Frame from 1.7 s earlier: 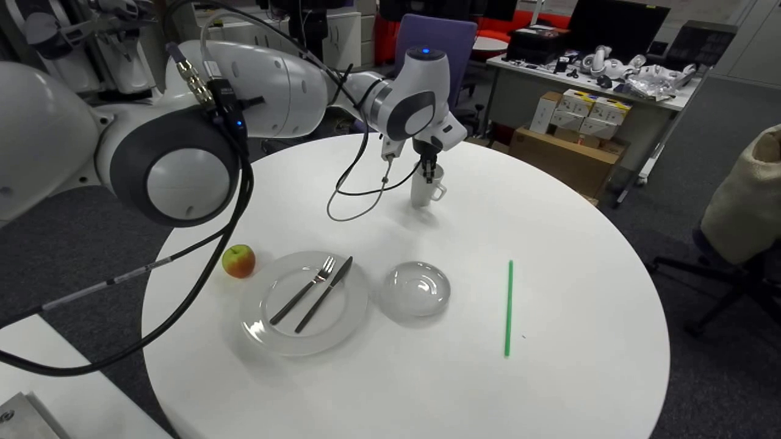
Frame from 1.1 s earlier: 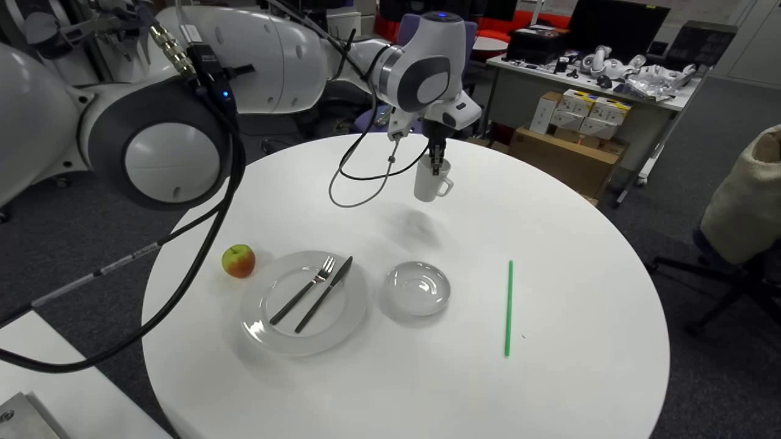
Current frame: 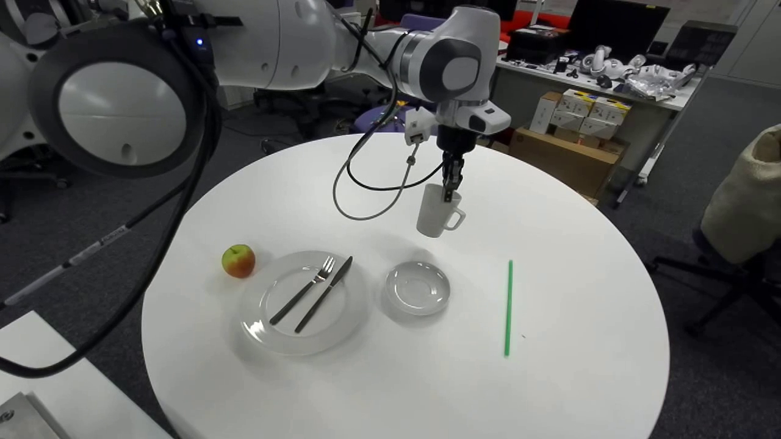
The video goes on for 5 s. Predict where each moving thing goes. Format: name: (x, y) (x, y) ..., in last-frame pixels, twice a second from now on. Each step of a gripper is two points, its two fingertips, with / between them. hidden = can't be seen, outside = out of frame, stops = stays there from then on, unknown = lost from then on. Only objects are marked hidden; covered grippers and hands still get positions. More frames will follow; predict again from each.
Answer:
white mug: (437, 211) (430, 208) (419, 217) (410, 227) (405, 231) (410, 228) (411, 235) (413, 241) (416, 249) (428, 255) (428, 259)
gripper: (447, 203)/(447, 202) (441, 199)/(440, 198) (430, 208)/(430, 206) (419, 220)/(419, 218) (414, 223)/(414, 221) (419, 221)/(418, 219) (417, 230)/(417, 228) (419, 237)/(419, 236) (421, 245)/(421, 243) (433, 250)/(433, 248) (434, 258)/(435, 256)

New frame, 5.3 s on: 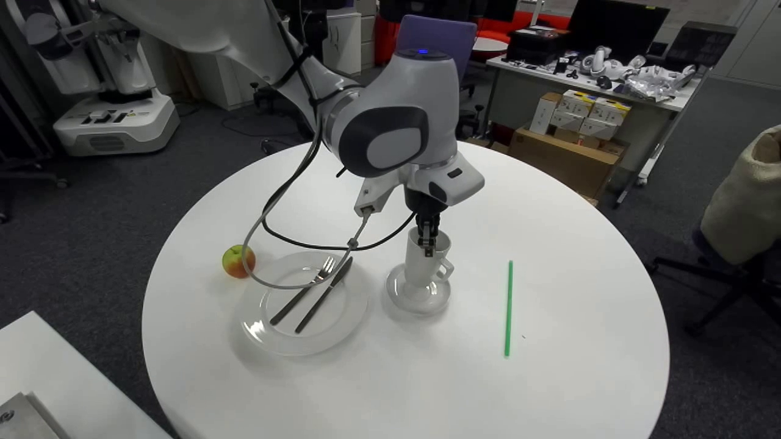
gripper: (431, 256)/(431, 254) (430, 255)/(430, 252) (430, 255)/(430, 252) (429, 265)/(429, 263) (439, 266)/(439, 264) (434, 266)/(433, 264) (435, 268)/(434, 266) (432, 268)/(432, 265) (435, 269)/(434, 267) (441, 273)/(440, 270) (441, 279)/(438, 269)

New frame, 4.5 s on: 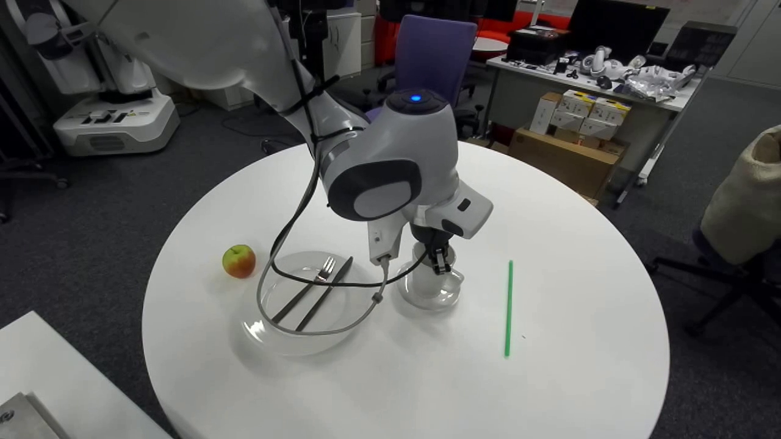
gripper: (441, 273)/(440, 270) (441, 278)/(438, 269) (444, 287)/(437, 256) (432, 288)/(425, 246) (410, 321)/(393, 277) (399, 326)/(369, 290) (399, 327)/(369, 290) (402, 316)/(371, 284) (382, 289)/(349, 267) (362, 291)/(329, 272) (355, 304)/(322, 286)

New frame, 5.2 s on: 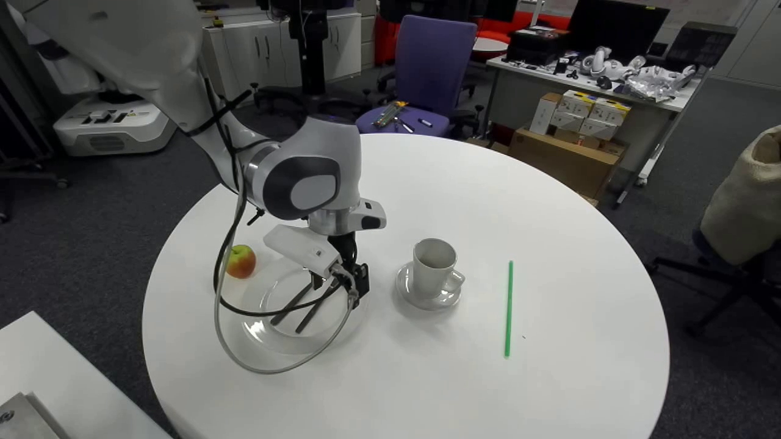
metal table knife: (326, 293) (326, 293) (326, 293) (326, 293) (326, 293) (326, 293) (328, 295) (331, 296) (332, 297) (336, 300) (340, 302)
gripper: (353, 307)/(320, 289) (351, 307)/(319, 289) (347, 307)/(315, 290) (341, 304)/(312, 289) (340, 306)/(314, 292) (337, 305)/(319, 295) (333, 304)/(323, 298) (330, 302)/(327, 300) (330, 302)/(327, 300) (334, 304)/(331, 303) (346, 303)/(343, 302)

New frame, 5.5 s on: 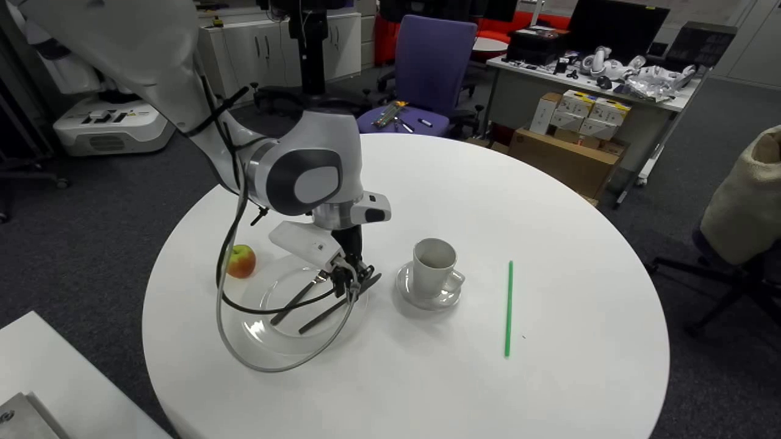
gripper: (353, 302)/(342, 296) (357, 304)/(330, 288) (351, 305)/(330, 285) (349, 308)/(329, 287) (349, 311)/(330, 290) (349, 311)/(336, 296) (346, 305)/(342, 300) (350, 308)/(337, 294) (348, 309)/(335, 295) (349, 309)/(338, 297) (347, 303)/(345, 300)

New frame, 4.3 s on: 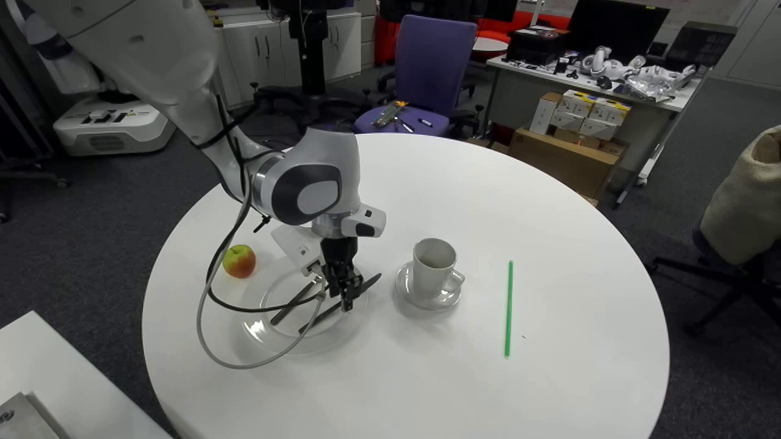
metal table knife: (340, 302) (343, 301) (345, 299) (348, 298) (355, 310) (376, 313) stops
gripper: (348, 309)/(336, 296) (347, 304)/(343, 300) (347, 302)/(345, 300) (355, 299)/(352, 297) (362, 313)/(358, 311) (384, 313)/(379, 312) (385, 310)/(381, 309) (379, 308)/(375, 308) (375, 312)/(371, 311) stops

